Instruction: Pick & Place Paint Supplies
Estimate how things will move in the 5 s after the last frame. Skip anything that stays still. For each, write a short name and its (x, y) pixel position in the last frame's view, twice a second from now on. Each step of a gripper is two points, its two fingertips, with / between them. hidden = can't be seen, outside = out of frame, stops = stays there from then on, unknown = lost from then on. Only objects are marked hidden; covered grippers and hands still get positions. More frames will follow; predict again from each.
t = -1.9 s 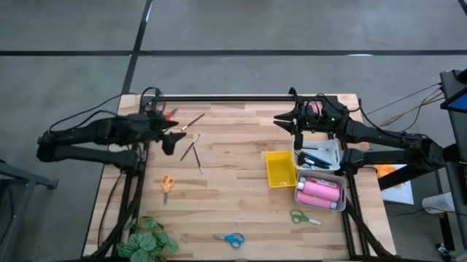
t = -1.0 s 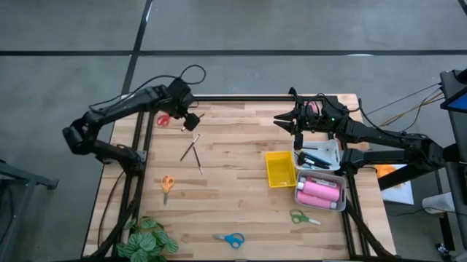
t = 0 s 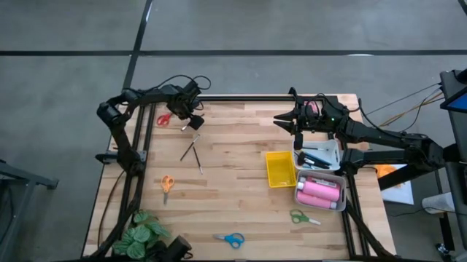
black paintbrush: (193, 122) (193, 122) (193, 122) (195, 121) (199, 118) (225, 124) (249, 138) (258, 146) (258, 148) stops
robot's left gripper: (187, 118)/(195, 125) (188, 121)/(194, 126) (192, 124)/(192, 124) (193, 123)/(193, 123) (198, 118)/(198, 118) (225, 127)/(225, 127) (248, 140)/(248, 140) (260, 146)/(260, 146) (257, 151)/(257, 151) (255, 151)/(258, 151) (258, 144)/(259, 145)

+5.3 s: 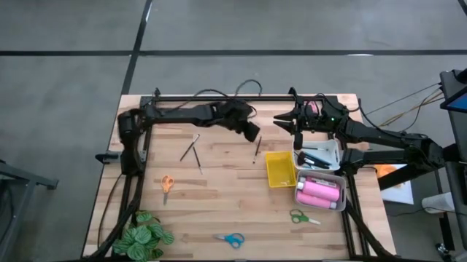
robot's left gripper: (257, 130)/(258, 130) (226, 118)/(227, 119) (190, 123)/(190, 125) (186, 126)/(186, 128) (187, 127)/(187, 129) (188, 133)/(188, 135) (184, 145)/(184, 146) (182, 148)/(182, 149) stops
robot's right gripper: (273, 121)/(274, 118) (273, 121)/(274, 118) (273, 121)/(274, 118) (273, 121)/(274, 118) (273, 121)/(274, 118) (273, 121)/(274, 118) (274, 122)/(274, 119) (270, 134)/(269, 130) (260, 136)/(257, 133) (262, 141)/(259, 139) (260, 145)/(258, 143)

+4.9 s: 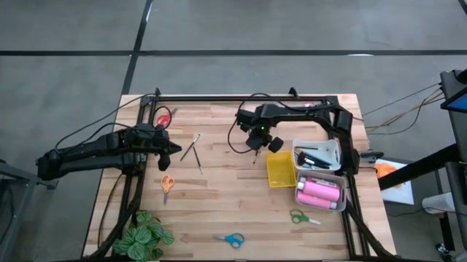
black paintbrush: (258, 150) (258, 150) (257, 149) (257, 144) (256, 139) (275, 140) (306, 145) (306, 150) (306, 156) hidden hidden
robot's right gripper: (260, 145)/(257, 143) (260, 146)/(257, 144) (259, 146)/(257, 144) (258, 145)/(258, 145) (256, 138)/(256, 138) (279, 133)/(279, 133) (315, 146)/(315, 145) (320, 159)/(320, 159) (316, 163)/(316, 162) (315, 165)/(315, 163) (312, 165)/(314, 161)

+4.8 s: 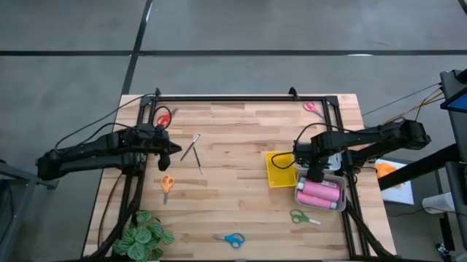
robot's left gripper: (182, 148)/(182, 149) (182, 148)/(182, 149) (182, 148)/(182, 149) (182, 148)/(182, 149) (182, 148)/(182, 149) (182, 148)/(182, 149) (182, 148)/(182, 149) (185, 142)/(186, 144) (187, 129)/(188, 130) (188, 131)/(191, 135) (183, 142)/(190, 148)
robot's right gripper: (314, 166)/(315, 162) (305, 160)/(306, 156) (277, 139)/(278, 134) (258, 136)/(258, 131) stops

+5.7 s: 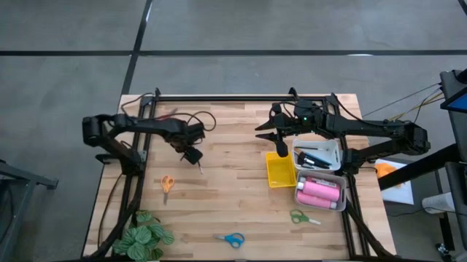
long black paintbrush: (190, 148) (192, 149) (193, 149) (202, 141) (219, 129) (241, 143) (247, 149) stops
robot's left gripper: (183, 149)/(190, 155) (187, 152)/(189, 154) (189, 153)/(189, 153) (194, 147)/(194, 147) (214, 136)/(214, 136) (236, 148)/(236, 148) (244, 154)/(244, 154) (245, 157)/(245, 157) (244, 157)/(246, 157) (244, 150)/(246, 151) (243, 119)/(245, 121)

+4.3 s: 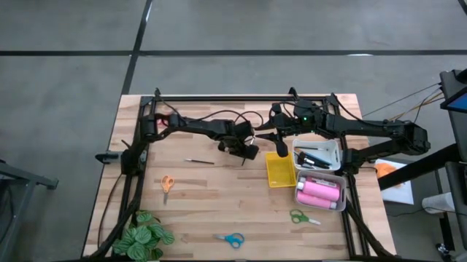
robot's left gripper: (244, 157)/(246, 157) (245, 132)/(247, 133) (228, 112)/(230, 114) (194, 122)/(195, 124) (183, 131)/(183, 134) (184, 133)/(184, 136) (184, 134)/(184, 137) (187, 139)/(187, 141) (187, 139)/(187, 142) (187, 143)/(187, 146) (183, 151)/(184, 153)

